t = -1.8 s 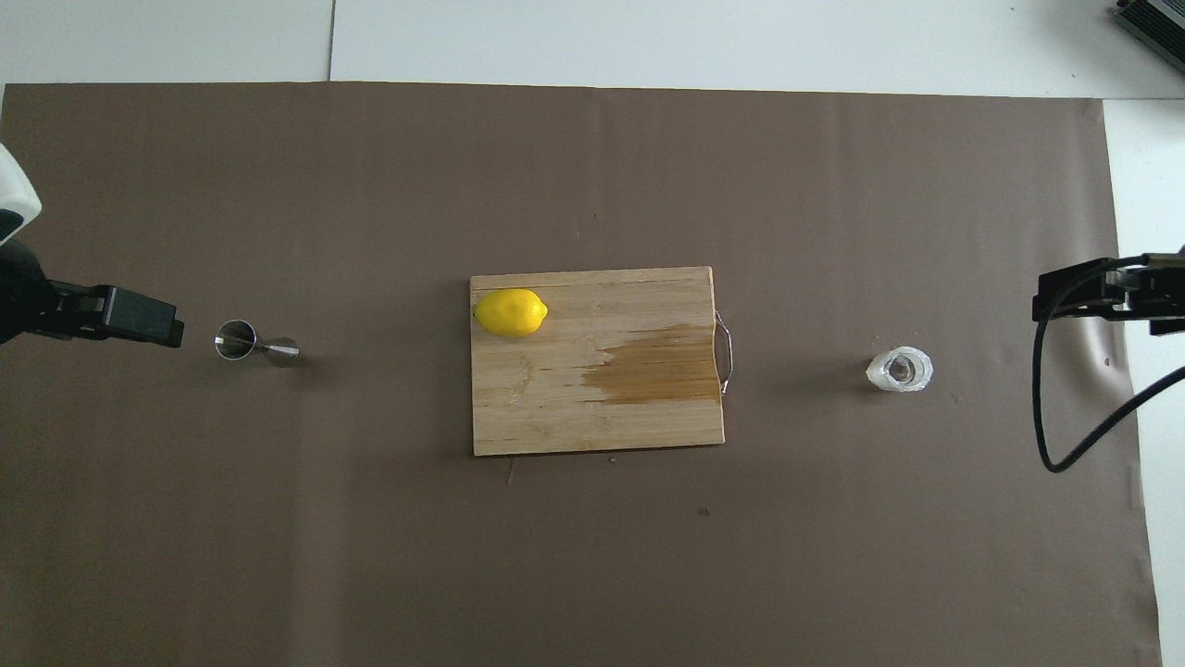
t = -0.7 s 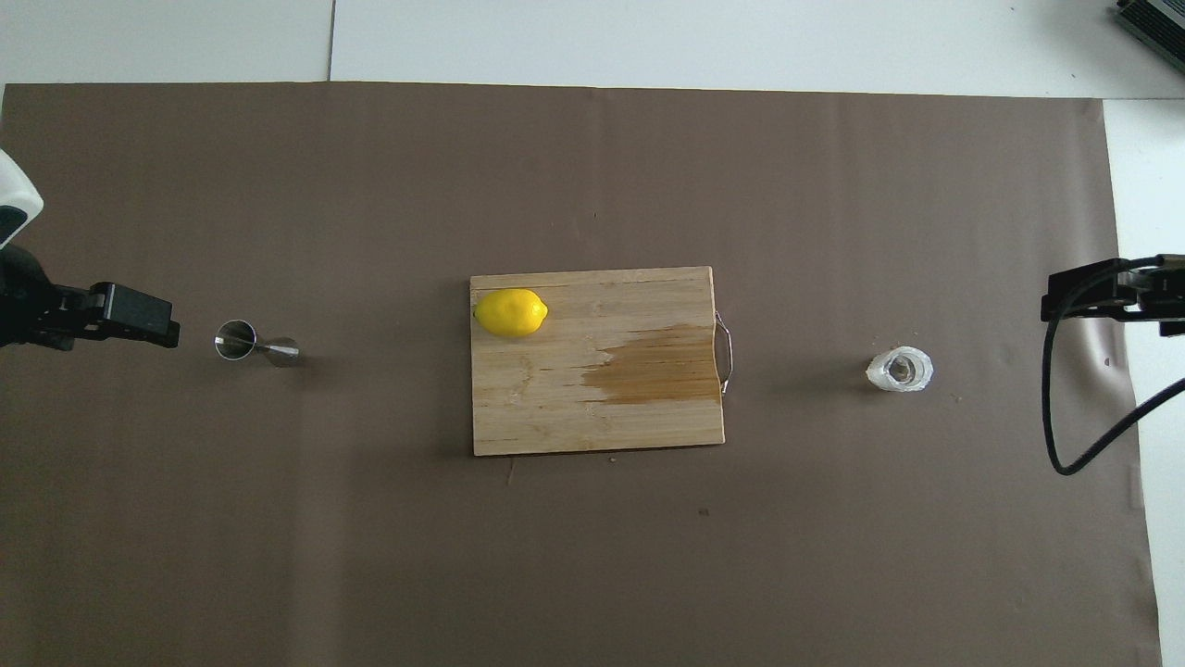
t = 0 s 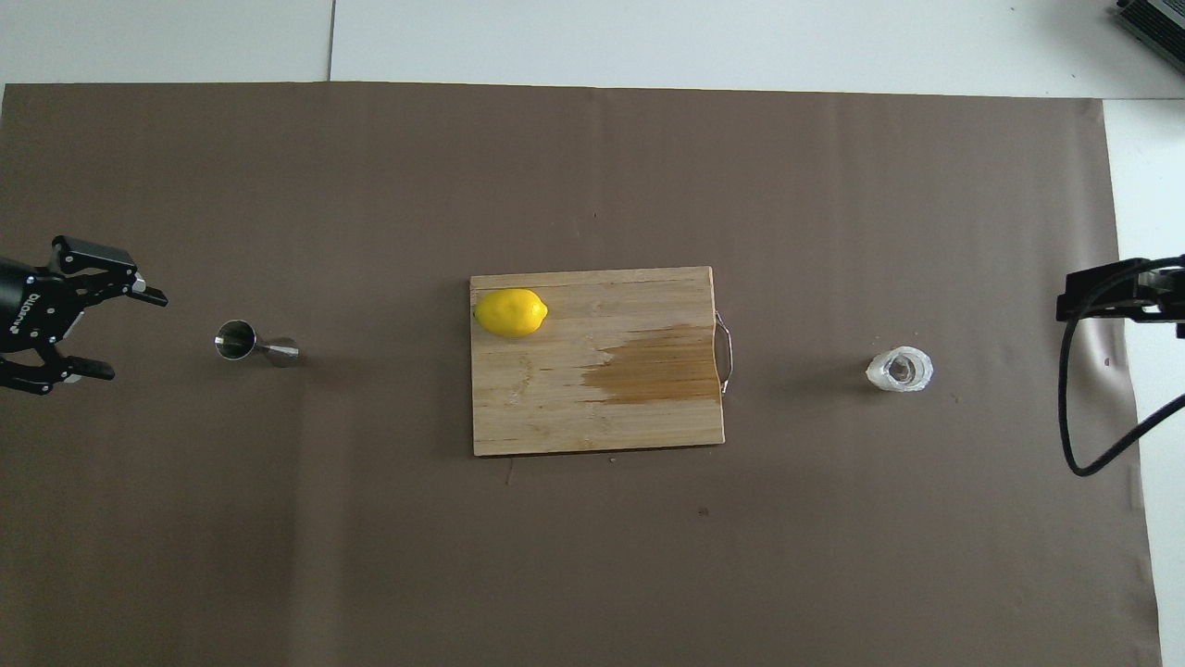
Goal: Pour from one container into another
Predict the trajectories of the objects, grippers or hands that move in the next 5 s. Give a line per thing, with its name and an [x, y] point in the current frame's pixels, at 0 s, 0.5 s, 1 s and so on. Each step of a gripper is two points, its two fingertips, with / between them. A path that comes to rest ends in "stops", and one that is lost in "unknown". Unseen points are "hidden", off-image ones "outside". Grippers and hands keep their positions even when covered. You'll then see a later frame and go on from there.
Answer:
robot's left gripper: [150, 297]/[100, 366] [148, 327]/[150, 407] [159, 323]/[190, 391] [190, 324]/[229, 384] [205, 316]/[246, 373] [205, 316]/[246, 372] [207, 316]/[248, 372] [212, 313]/[253, 370] [212, 313]/[253, 369] [218, 316]/[252, 363] [229, 321]/[250, 351]
robot's right gripper: [1179, 322]/[1066, 307] outside/[1072, 307] [1142, 298]/[1038, 283] [1122, 295]/[1021, 282] [1125, 299]/[1022, 295] [1122, 297]/[1019, 301] [1122, 295]/[1020, 303] stops

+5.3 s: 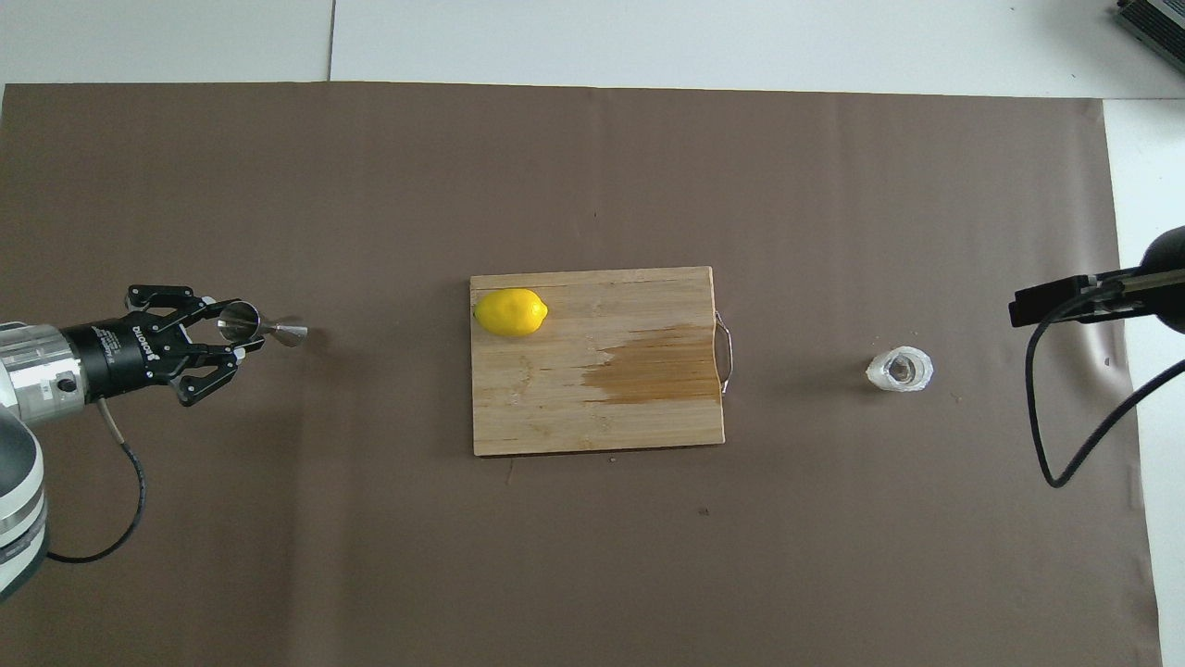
steel jigger: [259, 326] [350, 292] [500, 262] [586, 273] [609, 298] [644, 346] stops
robot's left gripper: [228, 291]/[248, 325] [309, 236]/[326, 278] [496, 230]/[518, 270] [604, 269]/[628, 304] [619, 299]/[642, 333] [631, 322]/[654, 355] [628, 322]/[657, 364] [612, 288]/[650, 358] [493, 208]/[508, 301] [362, 210]/[323, 290] [244, 239]/[176, 288]
robot's right gripper: [1120, 302]/[1019, 312] [1122, 303]/[1021, 314] [1114, 310]/[1014, 320] [1112, 320]/[1013, 332] [1105, 330]/[1009, 347] [1094, 326]/[1009, 364] [1064, 326]/[1008, 392] [991, 341]/[974, 416] [947, 333]/[949, 404] [925, 337]/[930, 403] [904, 345]/[907, 408]

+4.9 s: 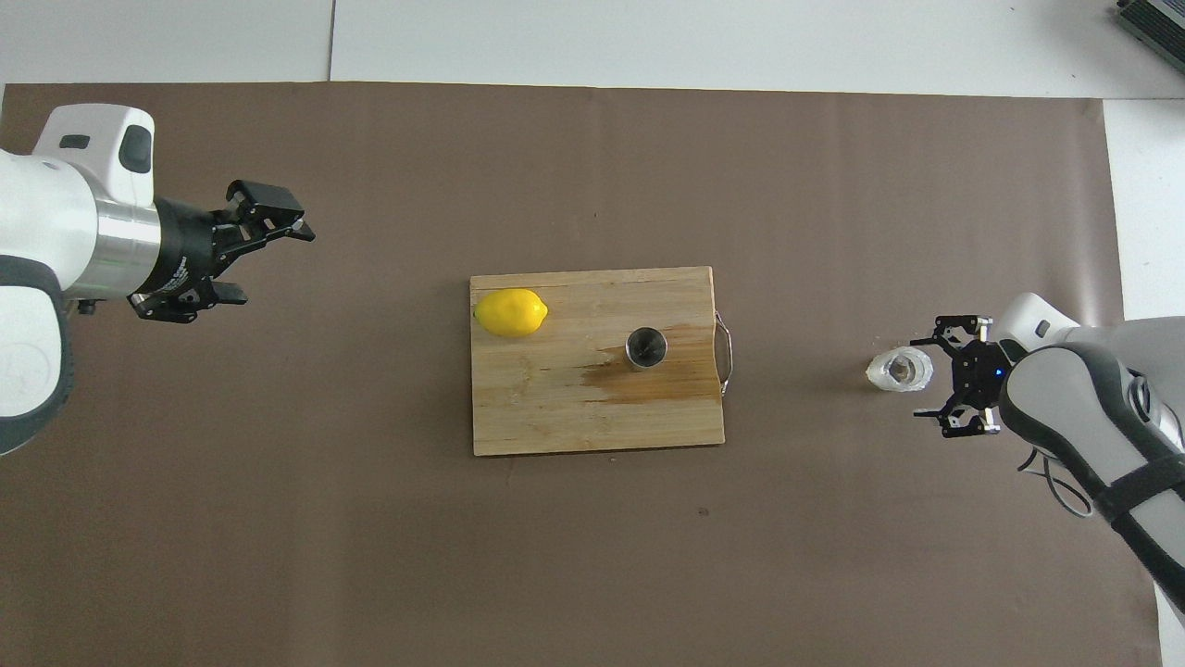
small clear glass: [900, 371] [900, 371] [883, 365] [847, 336] [816, 315] [769, 304] [739, 317] hidden hidden hidden hidden
robot's left gripper: [285, 230]/[223, 288] [199, 271]/[109, 291] [163, 306]/[54, 305] [156, 306]/[47, 306] [162, 310]/[55, 311] [159, 321]/[51, 322] [157, 324]/[49, 326] [157, 324]/[49, 326] [157, 324]/[49, 326] [156, 322]/[49, 324] [149, 299]/[40, 301]
robot's right gripper: [913, 343]/[917, 408] [894, 350]/[895, 404] [880, 349]/[878, 381] [842, 322]/[839, 355] [820, 298]/[817, 333] [778, 288]/[773, 326] [751, 299]/[751, 338] [729, 286]/[732, 325] [711, 291]/[712, 329] [705, 297]/[709, 335] [704, 308]/[710, 345]

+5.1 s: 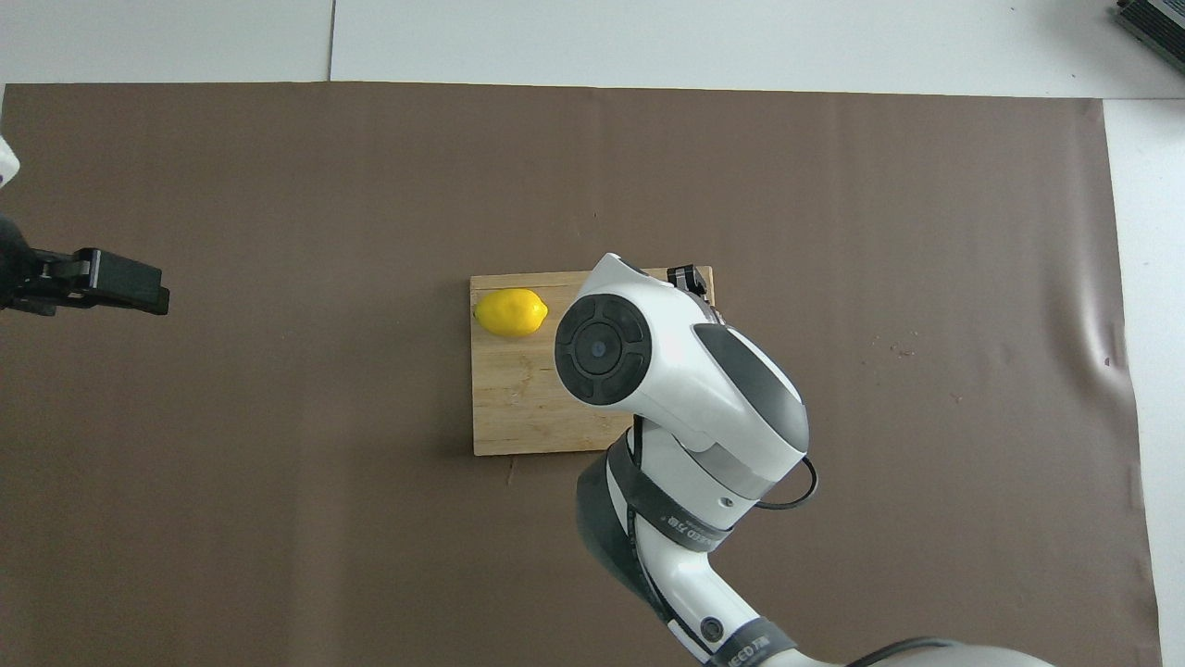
small clear glass: hidden [704, 332] [702, 336] [695, 339] [698, 338] [701, 336] hidden hidden hidden [765, 315] [828, 324]
robot's right gripper: [704, 311]/[710, 348] [702, 316]/[707, 353] [707, 316]/[711, 354] [699, 319]/[705, 356] [701, 320]/[707, 357] [708, 313]/[713, 351] [711, 315]/[714, 354] [724, 312]/[723, 351] [751, 301]/[752, 338] [802, 297]/[803, 332] [848, 316]/[850, 349]

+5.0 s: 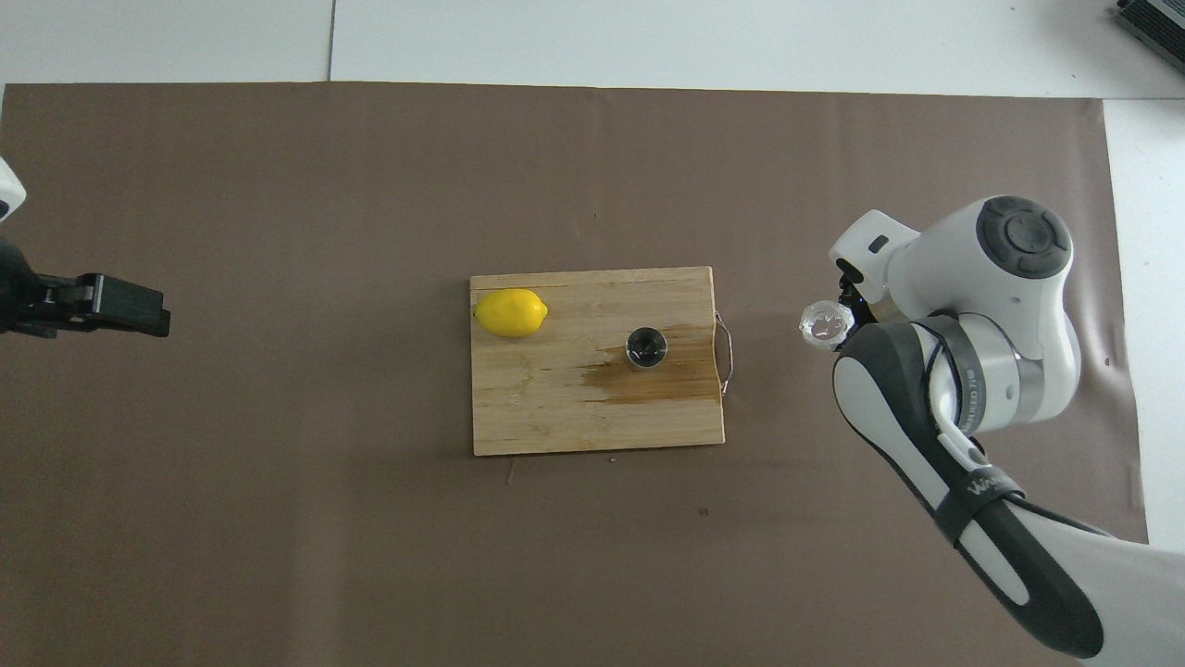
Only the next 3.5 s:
small clear glass: [828, 324] [887, 361] [900, 369] stops
robot's right gripper: [848, 316]/[850, 349] [886, 344]/[891, 376] [898, 344]/[908, 391] [932, 342]/[933, 411] [1011, 311]/[976, 382] [1048, 298]/[978, 352] [1079, 312]/[985, 326] [1104, 307]/[1001, 308]

